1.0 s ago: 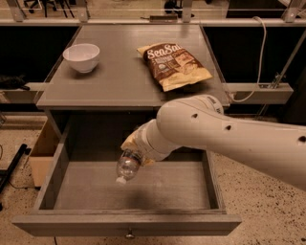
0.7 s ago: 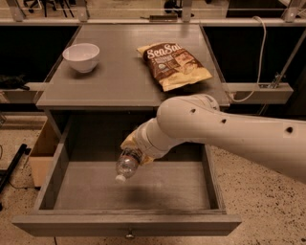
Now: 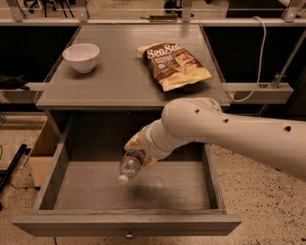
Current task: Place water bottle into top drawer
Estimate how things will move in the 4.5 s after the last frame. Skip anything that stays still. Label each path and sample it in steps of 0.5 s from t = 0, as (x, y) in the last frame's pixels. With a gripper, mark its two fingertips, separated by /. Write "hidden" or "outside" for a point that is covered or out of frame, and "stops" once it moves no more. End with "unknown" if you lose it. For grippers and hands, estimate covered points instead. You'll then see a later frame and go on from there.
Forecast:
clear plastic water bottle: (133, 160) (131, 164) (127, 174) (128, 174) (131, 173) (129, 174) (127, 176) stops
robot gripper: (126, 151)/(145, 165) (124, 155)/(142, 169) (121, 165)/(138, 179) (121, 164)/(139, 178) (123, 163)/(142, 176) (122, 165)/(140, 178) (120, 166)/(138, 180) (120, 166)/(139, 181) stops

